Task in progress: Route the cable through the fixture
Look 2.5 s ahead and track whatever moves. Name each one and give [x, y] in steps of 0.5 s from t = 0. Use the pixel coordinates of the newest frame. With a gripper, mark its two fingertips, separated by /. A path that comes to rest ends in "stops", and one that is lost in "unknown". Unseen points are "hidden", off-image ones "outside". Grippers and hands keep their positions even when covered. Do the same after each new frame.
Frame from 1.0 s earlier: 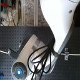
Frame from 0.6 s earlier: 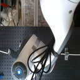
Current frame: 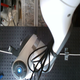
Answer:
white cable: [40, 56] [40, 56] [40, 56] [40, 54] [40, 54] [40, 54]
robot's right gripper: [30, 55]/[30, 54] [29, 57]/[29, 56] [28, 58]/[28, 58] [25, 57]/[25, 56] [26, 56]/[26, 56] [23, 55]/[23, 55]

